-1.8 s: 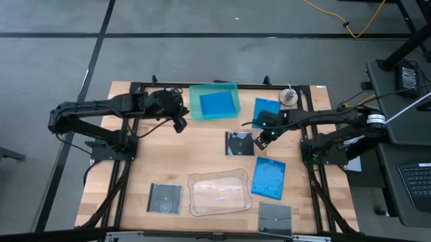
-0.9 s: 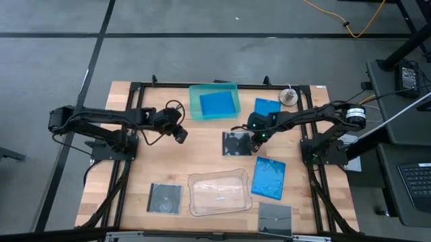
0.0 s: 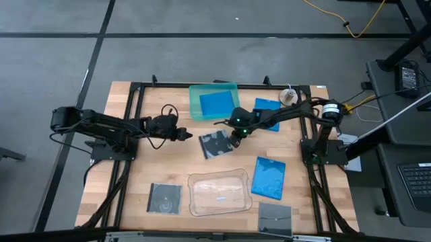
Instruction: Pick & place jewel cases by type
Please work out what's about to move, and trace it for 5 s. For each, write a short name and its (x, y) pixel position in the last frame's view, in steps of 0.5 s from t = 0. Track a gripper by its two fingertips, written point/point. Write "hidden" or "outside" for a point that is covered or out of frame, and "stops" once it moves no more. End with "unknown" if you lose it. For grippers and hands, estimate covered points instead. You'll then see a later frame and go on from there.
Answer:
robot's left gripper: (188, 136)/(192, 136) (188, 147)/(193, 147) (194, 152)/(198, 151) (199, 153)/(205, 153) (199, 151)/(204, 151) (198, 147)/(203, 146) (197, 142)/(202, 142) (200, 137)/(204, 137) (202, 134)/(206, 134) (207, 134)/(211, 134) (203, 136)/(208, 136)

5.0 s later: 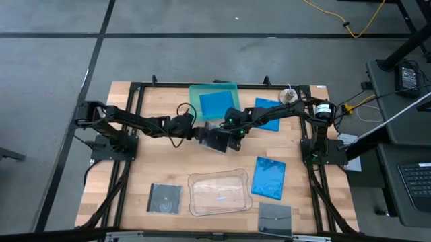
black CD jewel case: (215, 137) (215, 138) (215, 137) (215, 136) (215, 135) (216, 135) (216, 128) (214, 102) (201, 85) (200, 81) (200, 78)
robot's left gripper: (203, 136)/(208, 136) (204, 137)/(209, 139) (211, 134)/(215, 136) (209, 132)/(214, 134) (205, 136)/(209, 137) (207, 139)/(207, 139) (207, 133)/(207, 133) (202, 107)/(203, 107) (190, 97)/(190, 98) (189, 91)/(189, 91) (188, 84)/(188, 85)
robot's right gripper: (229, 144)/(229, 144) (230, 144)/(230, 144) (229, 144)/(229, 144) (230, 145)/(230, 144) (230, 145)/(230, 145) (230, 143)/(230, 143) (236, 126)/(236, 125) (245, 104)/(246, 104) (261, 85)/(261, 85) (264, 80)/(264, 80) (260, 81)/(260, 80)

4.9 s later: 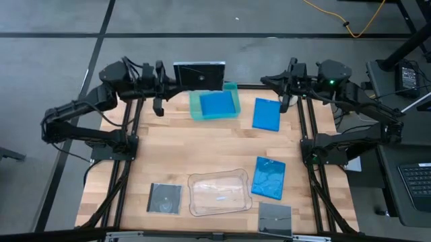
black CD jewel case: (199, 76) (202, 88) (205, 100) (203, 110) (199, 120) (199, 117) (203, 107) (207, 97) (208, 93) (207, 93) (217, 117)
robot's left gripper: (187, 84)/(187, 85) (190, 90)/(190, 91) (190, 96)/(190, 97) (185, 101)/(185, 102) (182, 112)/(182, 113) (184, 109)/(184, 111) (189, 112)/(189, 114) (194, 106)/(193, 106) (195, 105)/(194, 106) (194, 104)/(194, 105) (202, 125)/(202, 126)
robot's right gripper: (260, 80)/(260, 80) (259, 81)/(259, 80) (259, 81)/(259, 80) (259, 80)/(260, 80) (260, 79)/(260, 79) (260, 78)/(260, 78) (260, 82)/(260, 82) (259, 84)/(260, 84) (253, 93)/(253, 92) (248, 97)/(248, 92) (247, 103)/(244, 92)

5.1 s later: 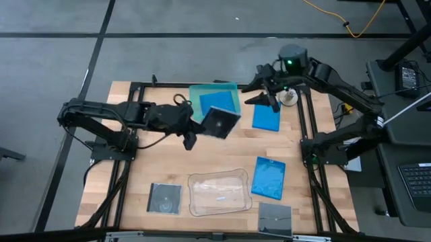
black CD jewel case: (220, 122) (222, 124) (223, 125) (221, 128) (222, 134) (227, 142) (232, 150) (231, 172) (229, 187) (232, 191) (232, 191)
robot's left gripper: (204, 128)/(204, 129) (206, 128)/(206, 129) (207, 127)/(208, 128) (208, 126)/(208, 128) (208, 127)/(208, 128) (196, 124)/(196, 127) (187, 107)/(188, 110) (185, 104)/(186, 107) (183, 107)/(184, 110) stops
robot's right gripper: (245, 103)/(242, 93) (235, 117)/(232, 110) (229, 126)/(225, 119) (227, 123)/(226, 121) (227, 122)/(226, 121) (235, 126)/(235, 125) (241, 139)/(240, 138) (236, 165)/(236, 164) (230, 180)/(230, 179) (232, 185)/(232, 183) (236, 183)/(235, 181)

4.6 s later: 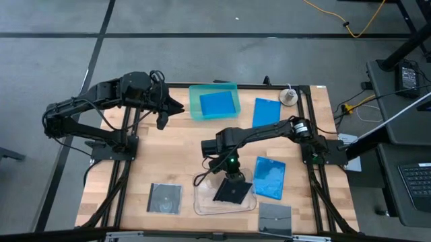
blue Blu-ray case: (267, 114) (267, 114) (267, 114) (267, 114) (267, 114) (267, 114) (267, 114) (267, 114) (258, 130) (249, 146) (244, 146)
robot's left gripper: (183, 107)/(184, 111) (183, 107)/(184, 110) (183, 107)/(184, 110) (183, 108)/(183, 111) (183, 110)/(183, 114) (182, 106)/(183, 110) (185, 96)/(187, 100) (191, 99)/(192, 103) stops
robot's right gripper: (234, 184)/(233, 183) (236, 183)/(235, 180) (227, 172)/(224, 167) (222, 145)/(223, 140) (239, 117)/(241, 112) (261, 109)/(264, 106) (265, 113)/(266, 112) (265, 119)/(265, 118) (256, 134)/(256, 134) (246, 153)/(246, 153) (234, 144)/(234, 144)

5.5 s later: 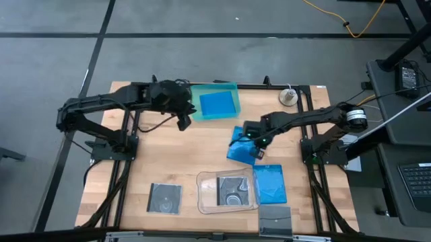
blue Blu-ray case: (244, 145) (244, 145) (244, 145) (243, 145) (241, 144) (232, 142) (226, 140) stops
robot's left gripper: (194, 108)/(195, 111) (208, 127)/(209, 129) (216, 129)/(218, 133) (221, 136)/(224, 141) (217, 143)/(222, 147) (212, 143)/(218, 146) (212, 137)/(219, 139) (213, 137)/(220, 140) (215, 136)/(221, 138) (220, 136)/(225, 138) (220, 136)/(222, 137)
robot's right gripper: (259, 145)/(259, 145) (264, 153)/(264, 152) (263, 153)/(263, 153) (261, 150)/(261, 150) (256, 148)/(256, 148) (246, 144)/(246, 144) (240, 143)/(240, 143) stops

